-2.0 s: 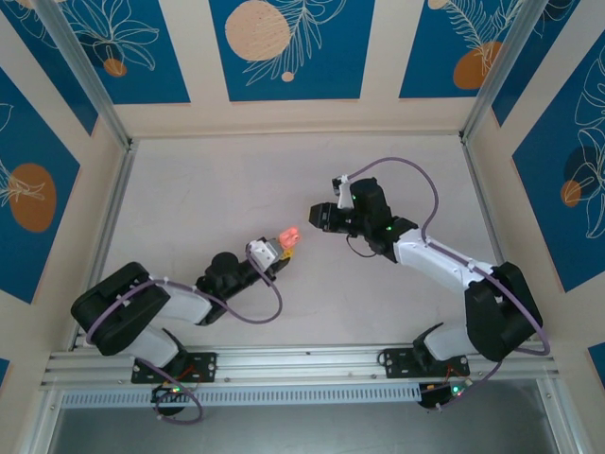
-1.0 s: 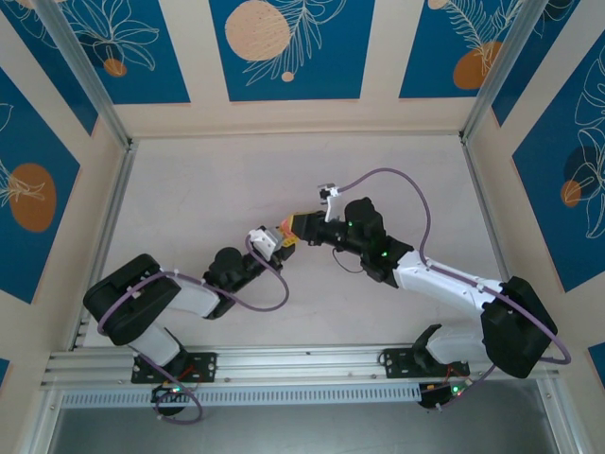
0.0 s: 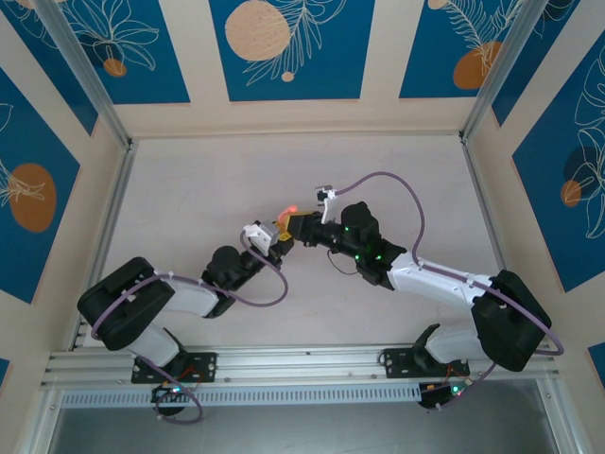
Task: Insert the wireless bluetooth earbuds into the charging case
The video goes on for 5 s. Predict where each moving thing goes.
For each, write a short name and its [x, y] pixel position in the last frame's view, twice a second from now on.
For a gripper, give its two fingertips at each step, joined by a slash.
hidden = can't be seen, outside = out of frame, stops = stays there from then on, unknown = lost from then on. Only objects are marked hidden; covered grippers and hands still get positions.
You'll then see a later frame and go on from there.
pink earbud charging case: [287, 216] [287, 216] [288, 216] [288, 219] [289, 222] [290, 223] [291, 223] [293, 224] [297, 235] stops
robot's left gripper: [291, 224]/[295, 228] [291, 224]/[295, 228] [290, 225]/[294, 228] [290, 227]/[294, 231] [290, 231]/[293, 234] [290, 230]/[293, 234] [291, 230]/[295, 234] [293, 229]/[297, 234] [297, 240]/[300, 245] stops
robot's right gripper: [285, 218]/[290, 216] [284, 218]/[288, 217] [282, 220]/[286, 219] [283, 222]/[288, 222] [286, 224]/[291, 225] [288, 224]/[295, 224] [290, 224]/[299, 224] [303, 233]/[310, 233] [307, 236]/[313, 236] [299, 239]/[304, 239] [297, 242]/[303, 242]

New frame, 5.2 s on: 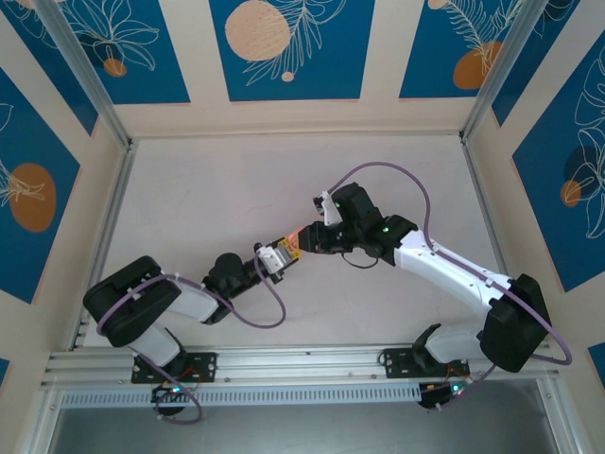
pink earbud charging case: [298, 238] [297, 239] [295, 242] [292, 247] [290, 252] [291, 259] stops
robot's left gripper: [298, 242]/[301, 247] [297, 242]/[300, 247] [295, 243]/[298, 248] [290, 248]/[293, 252] [287, 255]/[289, 261] [289, 264]/[290, 270] stops
robot's right gripper: [297, 243]/[302, 243] [297, 243]/[301, 243] [300, 242]/[309, 239] [324, 228]/[333, 217] [328, 237]/[337, 213] [316, 255]/[317, 228] [300, 267]/[297, 240] [300, 272]/[295, 253] [309, 269]/[305, 249] [303, 269]/[301, 248] [298, 267]/[297, 257]

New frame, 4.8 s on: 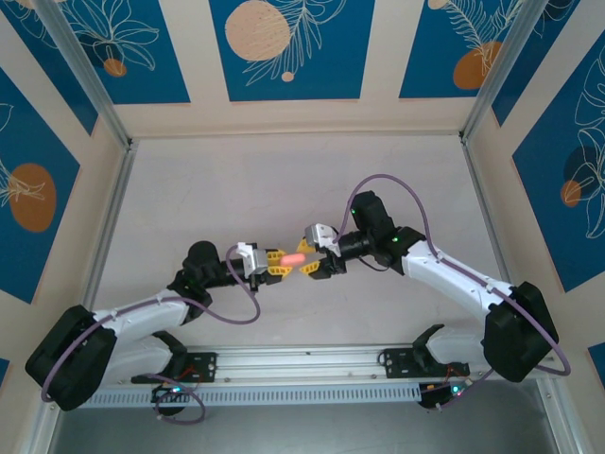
pink earbud charging case: [293, 260] [292, 260] [294, 260] [295, 248] [301, 224] [325, 216] [335, 220] [342, 224] [344, 230] [339, 233] [337, 233]
robot's left gripper: [290, 260]/[291, 265] [290, 258]/[291, 268] [289, 259]/[291, 266] [291, 249]/[292, 254] [295, 223]/[298, 225] [320, 218]/[323, 218] [339, 228]/[342, 227] [343, 229]/[345, 228] [342, 229]/[345, 228] [335, 234]/[343, 230] [312, 228]/[327, 224]
robot's right gripper: [300, 270]/[298, 253] [298, 265]/[297, 259] [300, 266]/[299, 259] [313, 249]/[316, 226] [339, 214]/[353, 204] [358, 211]/[373, 207] [360, 218]/[376, 215] [362, 222]/[377, 219] [365, 222]/[381, 219] [367, 223]/[384, 220] [369, 224]/[386, 221]

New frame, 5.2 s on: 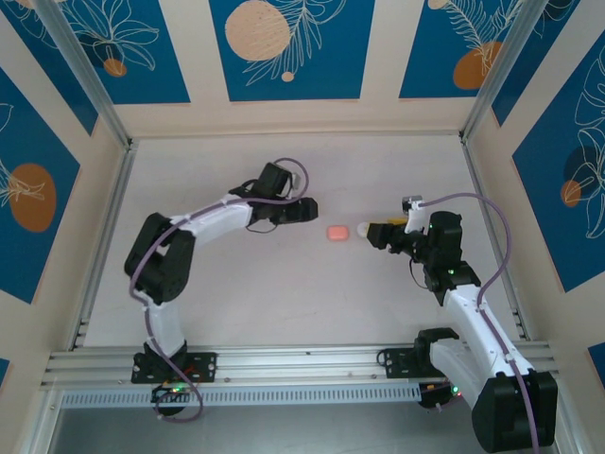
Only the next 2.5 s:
robot's left gripper: [295, 216]/[315, 213] [205, 192]/[240, 193] [181, 218]/[215, 221] [177, 216]/[210, 217] [173, 214]/[206, 214] [179, 216]/[211, 217]
robot's right gripper: [369, 224]/[388, 220] [370, 217]/[398, 213] [379, 219]/[409, 217] [379, 213]/[410, 208] [372, 216]/[402, 210] [378, 214]/[407, 210]

